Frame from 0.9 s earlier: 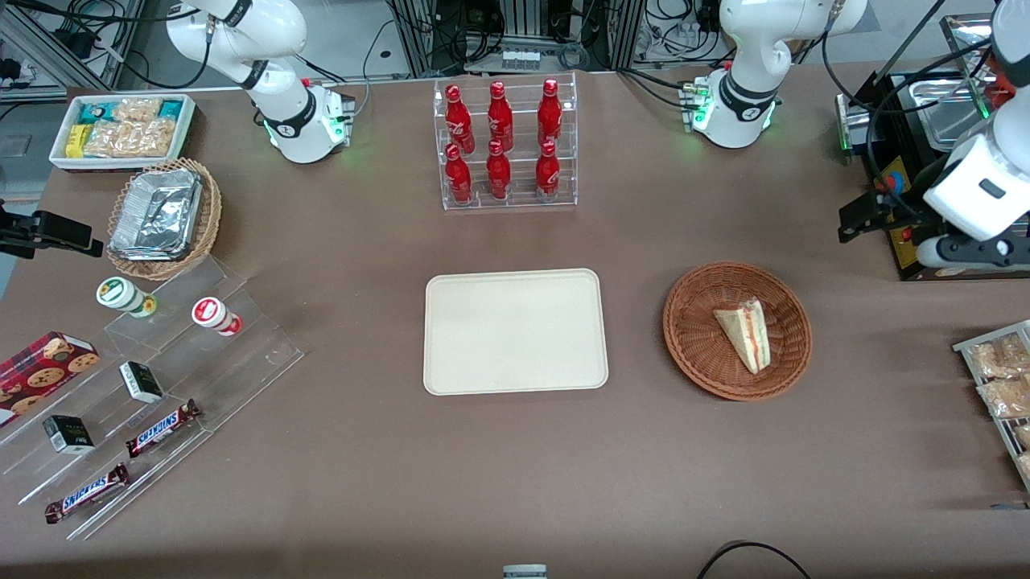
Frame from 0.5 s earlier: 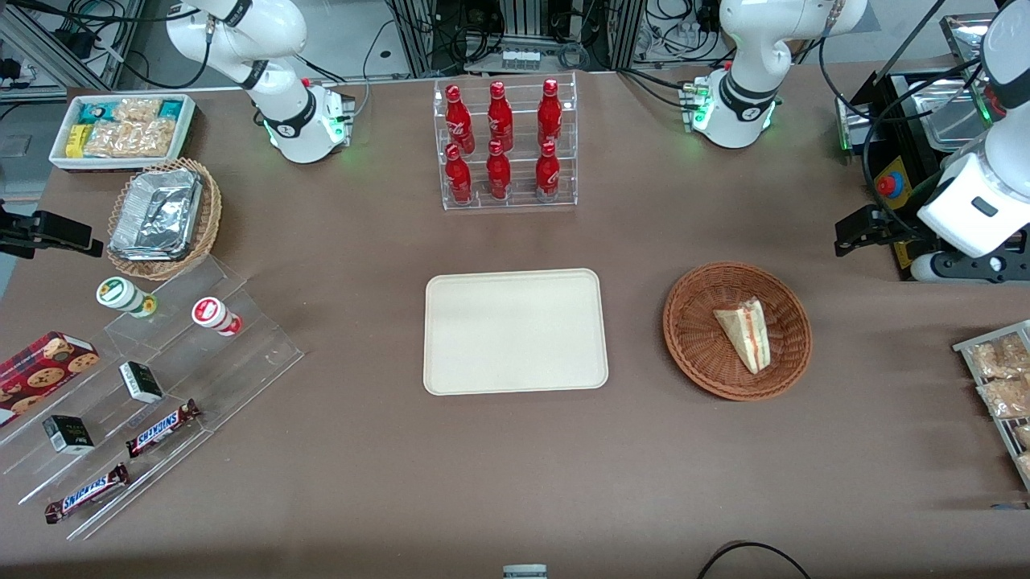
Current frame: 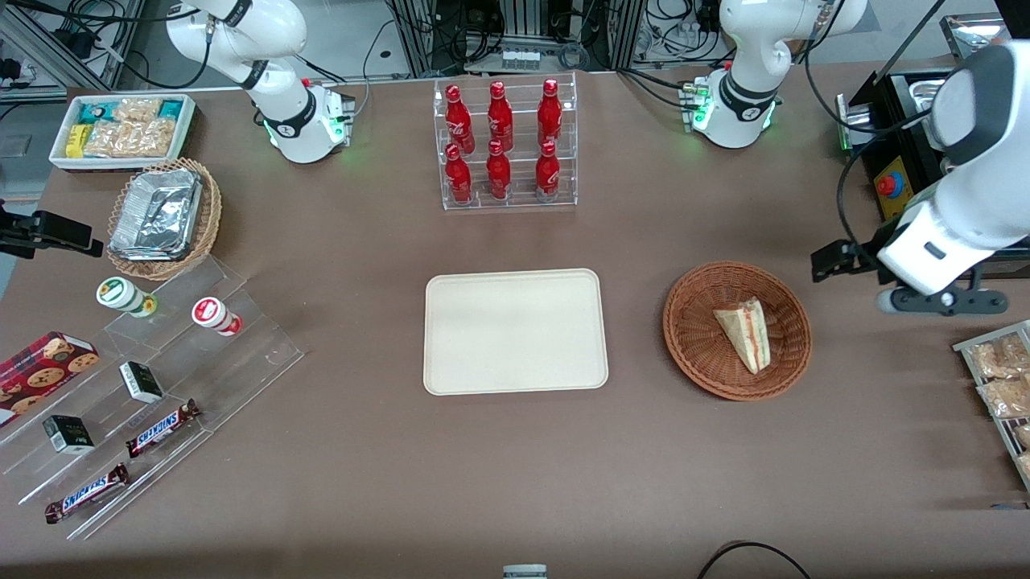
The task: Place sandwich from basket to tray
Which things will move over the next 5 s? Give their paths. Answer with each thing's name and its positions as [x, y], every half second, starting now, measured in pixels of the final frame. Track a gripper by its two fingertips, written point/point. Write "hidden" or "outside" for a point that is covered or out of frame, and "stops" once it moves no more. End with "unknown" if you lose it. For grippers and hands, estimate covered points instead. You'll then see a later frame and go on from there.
wedge sandwich: [745, 335] [745, 335] [745, 335] [745, 335] [745, 335] [745, 335] [745, 335] [749, 335] [740, 337] [657, 334] [574, 330]
gripper: [815, 278]/[875, 279] [790, 292]/[844, 292] [771, 301]/[818, 294] [732, 310]/[772, 292] [731, 314]/[769, 293] [730, 324]/[766, 303] [735, 327]/[764, 308] [741, 323]/[752, 315] [749, 321]/[757, 318] [654, 316]/[662, 315] [569, 311]/[577, 309]

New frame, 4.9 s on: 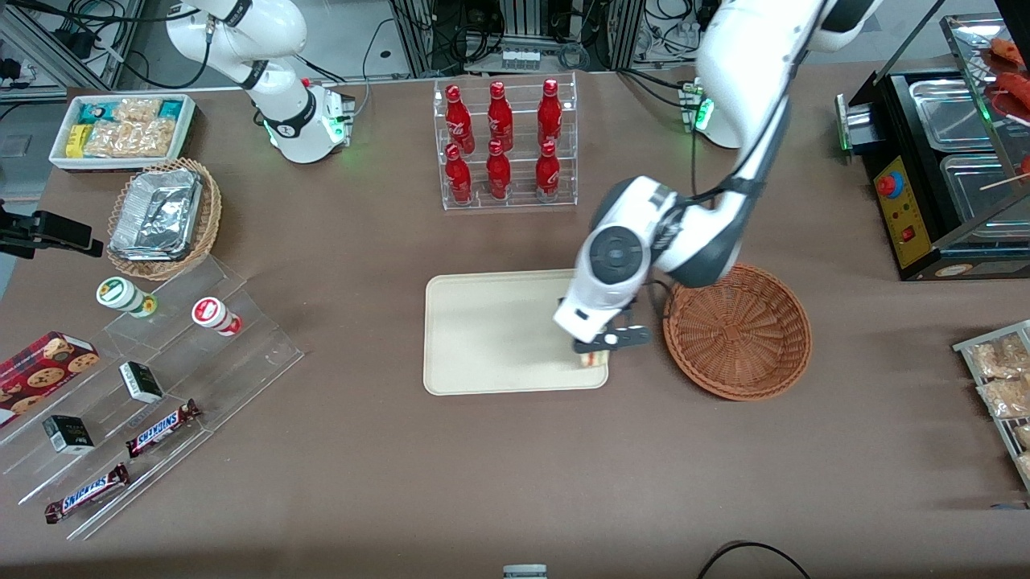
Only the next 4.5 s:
wedge sandwich: [589, 331] [536, 326] [527, 328] [520, 329] stops
gripper: [589, 311]/[597, 310] [532, 308]/[539, 306] [516, 310]/[523, 308] [514, 316]/[522, 313] [493, 321]/[531, 309] [521, 318]/[569, 306] [621, 333]/[675, 326] [722, 308]/[779, 308] [815, 259]/[876, 263] unknown

